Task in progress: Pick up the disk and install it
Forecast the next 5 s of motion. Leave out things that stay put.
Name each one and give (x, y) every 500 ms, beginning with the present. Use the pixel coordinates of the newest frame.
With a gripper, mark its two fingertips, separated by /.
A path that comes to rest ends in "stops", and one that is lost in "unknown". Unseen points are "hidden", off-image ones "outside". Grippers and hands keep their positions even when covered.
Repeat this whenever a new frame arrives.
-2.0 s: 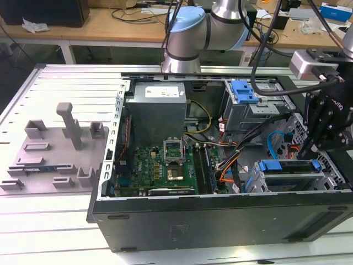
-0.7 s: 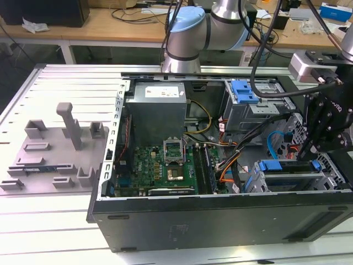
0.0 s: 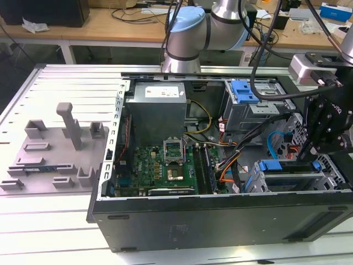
gripper: (306, 156)/(307, 158) (305, 156)/(307, 159) (305, 157)/(306, 160) (304, 158)/(306, 161) (304, 159)/(305, 161) (303, 158)/(305, 162) (306, 151)/(311, 160) (311, 145)/(317, 154) (311, 145)/(317, 154) (311, 145)/(317, 154) (311, 143)/(316, 151)

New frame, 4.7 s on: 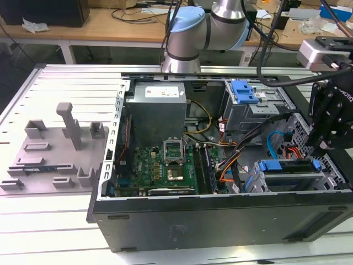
gripper: (311, 145)/(317, 154) (309, 140)/(314, 148) (307, 135)/(312, 142) (298, 131)/(303, 138) (297, 131)/(302, 137) (295, 131)/(301, 137) (293, 130)/(298, 136) (293, 131)/(299, 137) (291, 132)/(297, 138) (290, 132)/(296, 138) (288, 133)/(293, 139)

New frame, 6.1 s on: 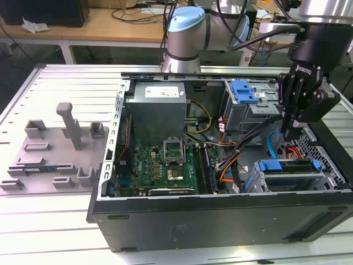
gripper: (286, 132)/(292, 138) (287, 133)/(293, 139) (287, 133)/(293, 139) (287, 133)/(293, 139) (288, 135)/(291, 138) (289, 135)/(290, 137) (290, 138)/(291, 139) (291, 142)/(293, 144) (292, 146)/(294, 148) (291, 147)/(293, 149) (292, 149)/(294, 151)

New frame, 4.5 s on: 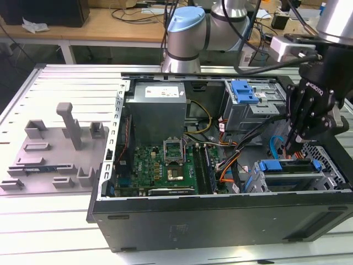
gripper: (291, 147)/(293, 149) (292, 149)/(294, 151) (296, 150)/(297, 153) (296, 151)/(298, 153) (297, 151)/(298, 154) (297, 151)/(298, 154) (297, 151)/(298, 154) (297, 152)/(298, 154) stops

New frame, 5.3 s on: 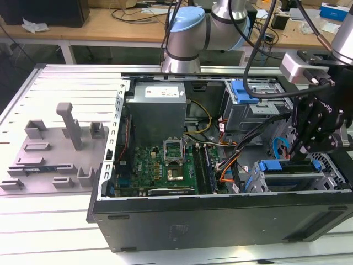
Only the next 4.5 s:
gripper: (295, 155)/(297, 157) (295, 155)/(296, 158) (294, 156)/(296, 159) (294, 157)/(295, 160) (293, 158)/(294, 161) (293, 158)/(294, 161) (294, 151)/(299, 160) (299, 144)/(304, 153) stops

